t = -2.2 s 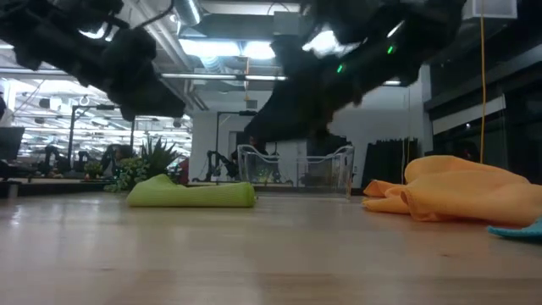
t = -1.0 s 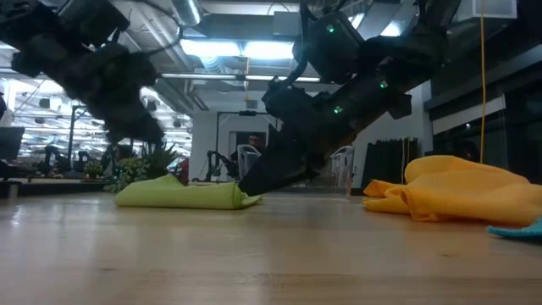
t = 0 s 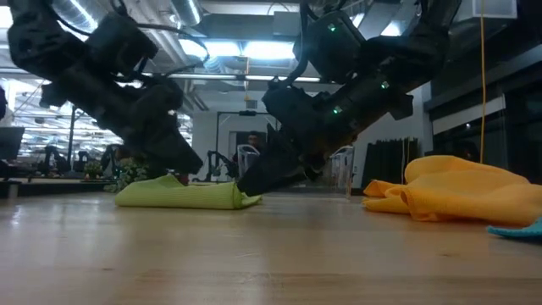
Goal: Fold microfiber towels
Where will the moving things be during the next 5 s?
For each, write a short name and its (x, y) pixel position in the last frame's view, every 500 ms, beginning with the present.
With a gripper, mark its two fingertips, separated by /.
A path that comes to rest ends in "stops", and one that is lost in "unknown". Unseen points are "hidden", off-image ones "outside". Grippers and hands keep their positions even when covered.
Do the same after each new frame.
green microfiber towel: (186, 195) (186, 195) (191, 196) (185, 197) (184, 197) (184, 197) (182, 197) (180, 197) (177, 197) (175, 197) (173, 197)
robot's left gripper: (199, 172)/(202, 167) (230, 181)/(234, 177) (238, 195)/(243, 192) (230, 209)/(232, 205) (226, 197)/(227, 193) (225, 160)/(227, 160) (180, 159)/(182, 158) (180, 160)/(183, 159) (181, 159)/(183, 158) stops
robot's right gripper: (239, 188)/(246, 193) (252, 180)/(261, 181) (257, 189)/(266, 189) (263, 209)/(271, 208) (264, 208)/(272, 208) (251, 198)/(258, 197) (236, 174)/(244, 178) (241, 188)/(249, 192) (240, 192)/(249, 196) (232, 201)/(242, 205) (224, 195)/(234, 201)

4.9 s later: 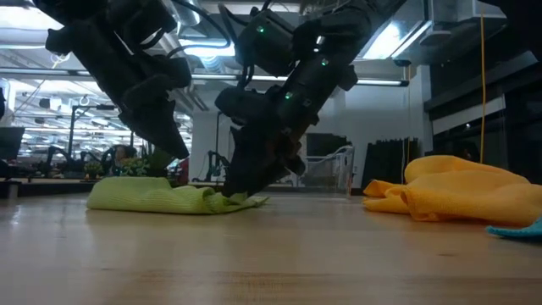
robot's right gripper: (225, 195)/(235, 200) (224, 194)/(232, 199) (228, 194)/(229, 194) (235, 173)/(235, 173) (231, 176)/(239, 176) (231, 194)/(243, 192) (232, 194)/(239, 194) (235, 193)/(235, 193) (232, 190)/(239, 190) (227, 194)/(239, 195) (227, 200)/(236, 201)

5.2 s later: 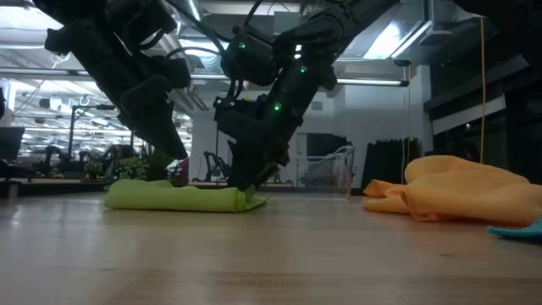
green microfiber towel: (182, 197) (180, 197) (181, 197) (183, 197) (186, 197) (191, 192) (193, 187) stops
robot's left gripper: (182, 158)/(185, 157) (182, 157)/(185, 157) (175, 166)/(177, 166) (168, 173)/(171, 174) (169, 173)/(171, 174) (165, 176)/(171, 177) (167, 172)/(170, 173) (169, 170)/(167, 170) (173, 167)/(165, 167) (175, 159)/(159, 153) (178, 163)/(165, 165)
robot's right gripper: (228, 200)/(235, 200) (224, 198)/(230, 196) (228, 196)/(233, 193) (230, 194)/(230, 194) (231, 192)/(231, 192) (232, 164)/(232, 164) (229, 161)/(229, 161) stops

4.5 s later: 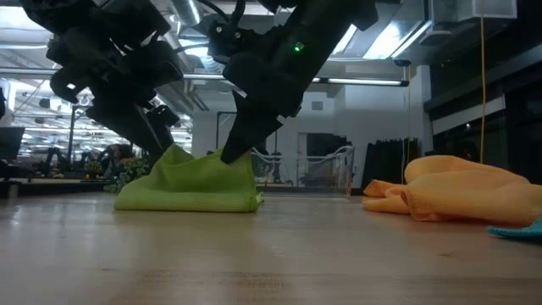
green microfiber towel: (192, 183) (192, 183) (192, 183) (192, 183) (192, 180) (189, 174) (182, 167) (177, 159) (175, 167) (174, 186) (174, 194)
robot's left gripper: (175, 159)/(159, 153) (178, 163)/(165, 165) (180, 166)/(168, 163) (187, 162)/(175, 158) (184, 157)/(183, 156) (169, 127)/(169, 127) (145, 116)/(145, 116) (122, 96)/(122, 96) (139, 136)/(139, 136) (147, 179)/(147, 179) (154, 181)/(154, 181)
robot's right gripper: (226, 160)/(226, 160) (226, 161)/(226, 161) (225, 161)/(226, 161) (225, 161)/(225, 161) (228, 158)/(228, 158) (247, 150)/(247, 150) (239, 144)/(239, 144) (229, 114)/(229, 115) (237, 136)/(237, 136) (237, 185)/(237, 185) (238, 184)/(238, 184)

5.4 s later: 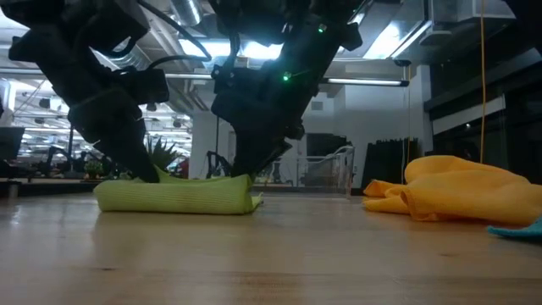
robot's left gripper: (158, 181)/(158, 181) (178, 157)/(180, 156) (162, 146)/(164, 143) (172, 169)/(175, 164) (176, 190)/(177, 185) (171, 194)/(174, 189) (169, 199)/(173, 194) (171, 191)/(176, 183) (171, 202)/(176, 199) (168, 205)/(169, 205) (174, 195)/(174, 195)
robot's right gripper: (235, 184)/(242, 182) (237, 159)/(246, 156) (299, 154)/(304, 151) (249, 185)/(257, 189) (245, 189)/(253, 191) (244, 189)/(253, 191) (247, 197)/(255, 199) (249, 206)/(257, 206) (252, 208)/(259, 208) (259, 217)/(264, 215) (256, 202)/(256, 202)

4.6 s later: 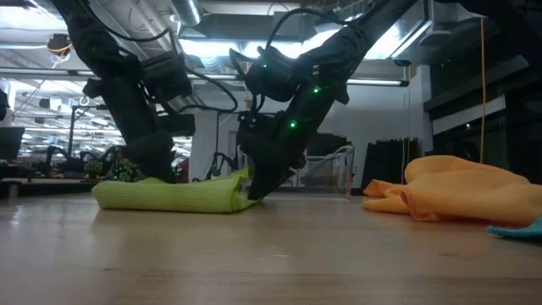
green microfiber towel: (174, 194) (180, 194) (183, 191) (181, 192) (179, 192) (179, 194) (178, 194) (179, 194) (184, 194) (193, 193) (194, 193)
robot's left gripper: (168, 205)/(168, 205) (176, 190)/(176, 190) (179, 173)/(179, 173) (164, 171)/(164, 171) (167, 168)/(167, 168) (164, 173)/(167, 175) (161, 184)/(164, 185) (158, 206)/(160, 206) (155, 208)/(155, 208) (155, 189)/(155, 189) (154, 188)/(154, 188)
robot's right gripper: (259, 216)/(263, 214) (255, 195)/(255, 194) (249, 180)/(249, 180) (246, 179)/(246, 179) (238, 167)/(241, 165) (225, 165)/(232, 164) (225, 202)/(231, 199) (227, 213)/(232, 210) (231, 213)/(232, 212) (224, 196)/(224, 196) (219, 189)/(223, 187)

